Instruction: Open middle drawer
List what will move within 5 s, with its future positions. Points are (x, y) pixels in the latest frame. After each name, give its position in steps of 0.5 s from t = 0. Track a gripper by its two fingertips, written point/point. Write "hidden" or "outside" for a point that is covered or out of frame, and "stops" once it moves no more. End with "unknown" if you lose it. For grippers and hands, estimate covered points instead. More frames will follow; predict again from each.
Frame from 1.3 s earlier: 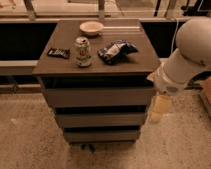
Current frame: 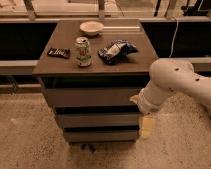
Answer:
gripper: (130, 99)/(143, 139) (124, 113)/(139, 148) (121, 117)/(135, 150) (120, 119)/(133, 151) (122, 118)/(132, 150) (122, 116)/(132, 149) (121, 113)/(131, 147) (120, 111)/(129, 145) (119, 110)/(128, 142) (119, 109)/(126, 139) (119, 111)/(123, 134)

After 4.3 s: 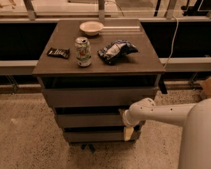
grey drawer: (101, 118) (101, 118) (101, 119) (101, 121) stops
gripper: (119, 110)/(127, 140) (119, 110)/(124, 136) (119, 113)/(121, 133) (119, 116)/(119, 131) (119, 116)/(119, 130) (118, 117)/(119, 132) (117, 117)/(118, 131) (117, 117)/(121, 139) (117, 117)/(126, 149) (117, 113)/(126, 146) (118, 115)/(124, 140)

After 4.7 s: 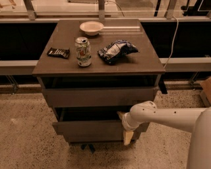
gripper: (117, 112)/(126, 145) (118, 116)/(123, 138) (119, 117)/(121, 132) (120, 119)/(121, 131) (120, 120)/(121, 131) (120, 120)/(121, 131) (120, 120)/(121, 131) (120, 120)/(122, 134) (120, 117)/(125, 142) (119, 115)/(127, 146) (117, 118)/(124, 144)

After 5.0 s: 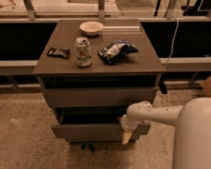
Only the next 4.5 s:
grey drawer: (101, 124) (101, 125) (101, 126) (101, 128) (101, 130) (101, 131) (101, 133) stops
gripper: (117, 118)/(124, 144) (118, 122)/(121, 141) (118, 126)/(119, 138) (118, 130)/(119, 142) (118, 134)/(120, 146) (118, 135)/(120, 148) (118, 140)/(120, 152) (118, 140)/(120, 154) (117, 137)/(125, 164) (121, 128)/(131, 163)

